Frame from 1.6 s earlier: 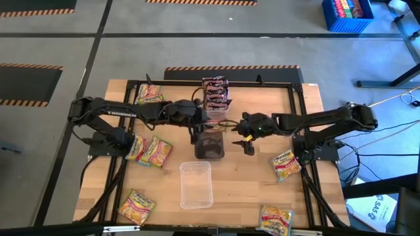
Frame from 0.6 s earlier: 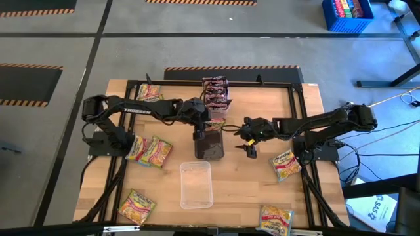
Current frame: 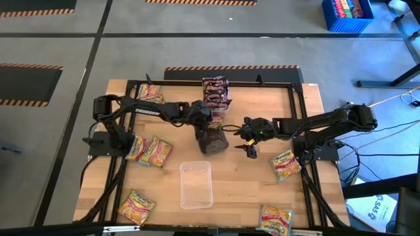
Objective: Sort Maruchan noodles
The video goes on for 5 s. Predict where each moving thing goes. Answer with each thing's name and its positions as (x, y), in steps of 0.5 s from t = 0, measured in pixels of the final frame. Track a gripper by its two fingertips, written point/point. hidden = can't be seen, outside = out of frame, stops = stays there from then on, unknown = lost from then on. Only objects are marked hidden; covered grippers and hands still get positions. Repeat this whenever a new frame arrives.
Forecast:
robot's left gripper: (209, 120)/(210, 125) (207, 116)/(208, 122) (204, 113)/(206, 119) (199, 107)/(201, 114) (180, 93)/(183, 100) (172, 79)/(178, 88) (158, 78)/(164, 86) (150, 88)/(155, 95) (150, 93)/(154, 101) (153, 97)/(157, 104) (155, 100)/(158, 106)

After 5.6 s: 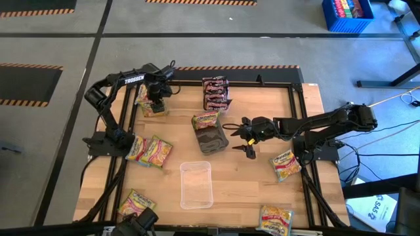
black plastic tray: (210, 134) (210, 134) (210, 134) (210, 134) (210, 134) (210, 134) (206, 135) (201, 135) (195, 132) stops
green Maruchan noodle packet: (205, 121) (205, 121) (205, 121) (206, 120) (207, 120) hidden hidden (199, 118) (193, 117) stops
green Maruchan noodle packet: (154, 107) (154, 107) (159, 106) (183, 113) (197, 119) (202, 122) (201, 124) (200, 125) (195, 124) stops
robot's left gripper: (154, 104)/(156, 111) (153, 109)/(154, 113) (160, 104)/(161, 108) (187, 112)/(188, 117) (206, 118)/(206, 123) (205, 123)/(206, 127) (203, 126)/(204, 130) (201, 126)/(201, 131) (194, 124)/(195, 128) stops

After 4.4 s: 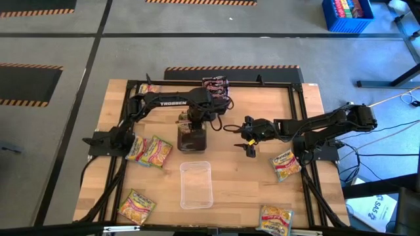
robot's left gripper: (191, 123)/(192, 128) (191, 125)/(192, 129) (196, 122)/(195, 129) (194, 116)/(193, 124) (193, 112)/(192, 120) (181, 115)/(183, 124) (179, 134)/(180, 143) (181, 150)/(182, 158) (173, 148)/(175, 156) (151, 140)/(156, 147) (149, 140)/(154, 145)
robot's right gripper: (234, 145)/(234, 134) (234, 145)/(234, 134) (234, 145)/(234, 134) (234, 145)/(234, 134) (234, 145)/(234, 134) (234, 145)/(234, 134) (233, 147)/(233, 137) (234, 160)/(234, 149) (234, 162)/(234, 150) stops

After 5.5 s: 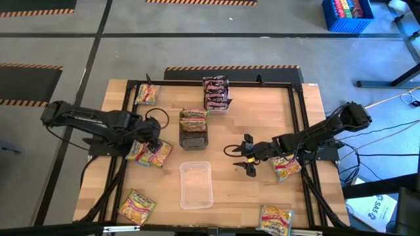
green Maruchan noodle packet: (157, 151) (157, 151) (158, 153) (163, 157) (164, 157) (166, 156) (167, 156) (167, 156) (168, 158) (169, 157) (173, 151)
robot's left gripper: (151, 139)/(157, 145) (149, 142)/(155, 147) (149, 142)/(155, 146) (156, 151)/(161, 154) (159, 149)/(162, 152) (163, 147)/(164, 149) (164, 147)/(164, 147) (164, 148)/(164, 148) (167, 149)/(167, 149) (168, 150)/(168, 150) (172, 143)/(172, 143)
robot's right gripper: (233, 163)/(233, 152) (233, 163)/(233, 152) (233, 163)/(233, 152) (233, 163)/(233, 152) (232, 163)/(233, 152) (232, 163)/(233, 151) (232, 162)/(233, 151) (231, 162)/(232, 151) (225, 160)/(225, 148) (208, 149)/(209, 137) (194, 146)/(196, 135)

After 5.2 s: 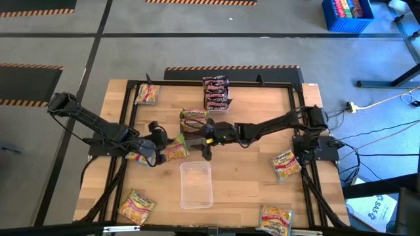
green Maruchan noodle packet: (175, 148) (180, 145) (180, 144) (180, 144) (179, 144) (186, 143) stops
robot's left gripper: (174, 141)/(174, 141) (178, 139)/(178, 139) (178, 138)/(178, 138) (178, 138)/(178, 138) (177, 137)/(178, 142) (174, 131)/(176, 142) (178, 134)/(180, 147) (184, 141)/(184, 155) (183, 138)/(183, 152) (183, 136)/(184, 150) (190, 141)/(190, 153)
robot's right gripper: (191, 145)/(193, 134) (189, 145)/(192, 135) (182, 149)/(184, 140) (182, 147)/(183, 141) (181, 146)/(182, 141) (188, 146)/(188, 141) (193, 150)/(193, 145) stops

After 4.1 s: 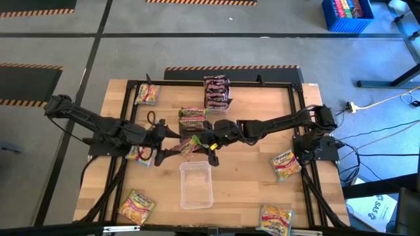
green Maruchan noodle packet: (187, 147) (188, 146) (188, 144) (189, 143) (195, 131) (196, 128) (193, 129) (191, 130) stops
robot's left gripper: (182, 138)/(181, 152) (185, 137)/(185, 151) (190, 142)/(190, 152) (190, 144)/(190, 150) (191, 132)/(191, 138) (194, 127)/(194, 132) (191, 128)/(191, 133) (190, 127)/(190, 133) (189, 124)/(190, 132) (179, 131)/(180, 140) (155, 172)/(157, 181)
robot's right gripper: (193, 150)/(192, 145) (192, 150)/(192, 145) (192, 151)/(192, 145) (195, 152)/(194, 143) (229, 158)/(227, 146) (239, 162)/(239, 152) (238, 161)/(239, 151) (238, 161)/(238, 151) stops

